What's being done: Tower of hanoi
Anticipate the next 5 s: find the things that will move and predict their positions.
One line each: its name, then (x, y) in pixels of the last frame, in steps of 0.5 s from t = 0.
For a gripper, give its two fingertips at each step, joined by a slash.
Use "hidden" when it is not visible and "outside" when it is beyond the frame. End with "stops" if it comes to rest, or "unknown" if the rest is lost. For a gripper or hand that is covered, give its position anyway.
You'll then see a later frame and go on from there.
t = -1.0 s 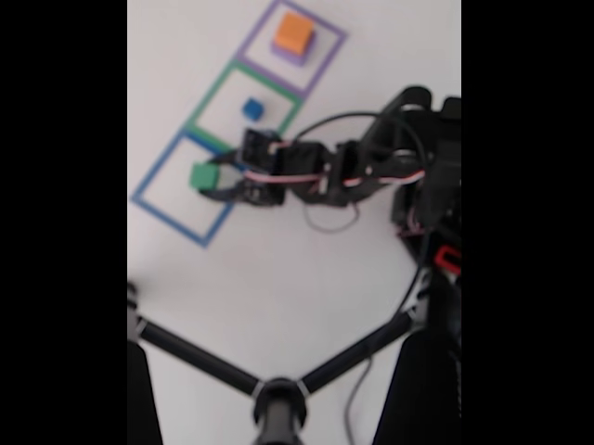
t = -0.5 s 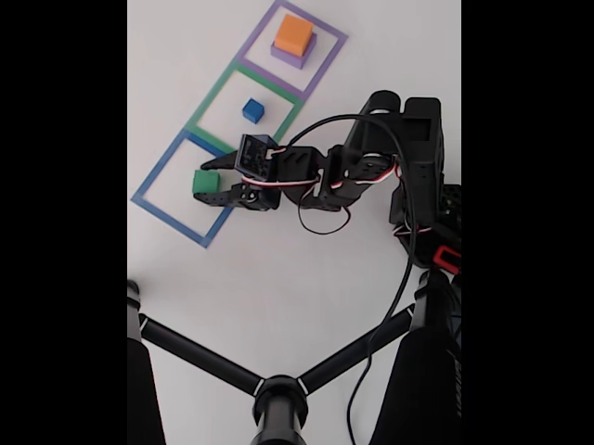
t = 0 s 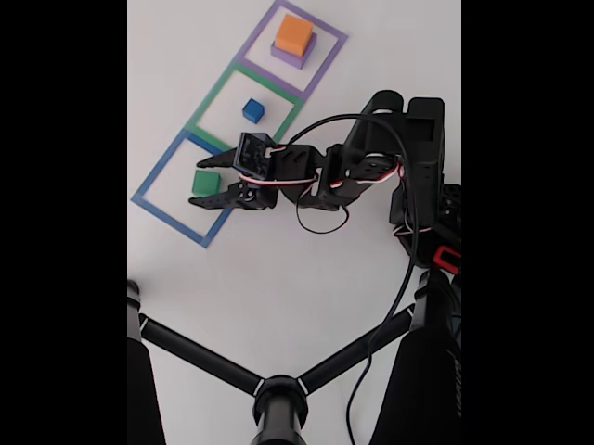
black robot gripper: (188, 200)/(196, 165) (192, 163)/(202, 132) (229, 137)/(246, 103) (266, 111)/(290, 75) (292, 92)/(321, 54) (272, 102)/(302, 64) (252, 113)/(283, 75) (242, 125)/(271, 86) (239, 131)/(265, 94) (237, 124)/(261, 93) (240, 123)/(258, 100)

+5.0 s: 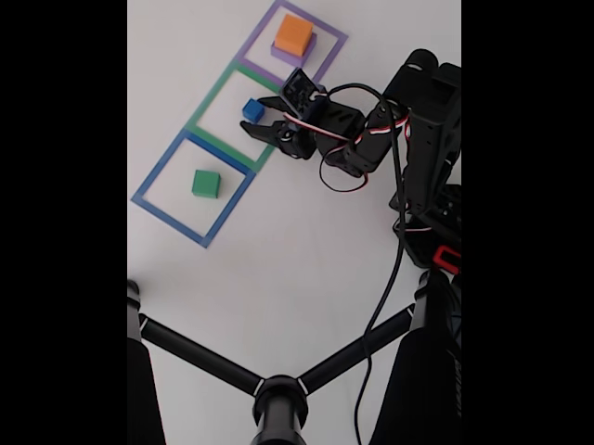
small blue cube: (253, 110) (251, 112) (244, 109) (239, 98) (263, 127) (248, 151) (219, 167) (200, 174) (200, 171) (203, 172) (205, 174)
black robot gripper: (240, 123)/(258, 100) (243, 120)/(254, 103) (235, 118)/(248, 99) (229, 108)/(243, 87) (255, 140)/(266, 113) (241, 165)/(249, 137) (213, 181)/(219, 155) (194, 185)/(200, 162) (195, 184)/(201, 160) (198, 184)/(204, 161) (200, 185)/(205, 162)

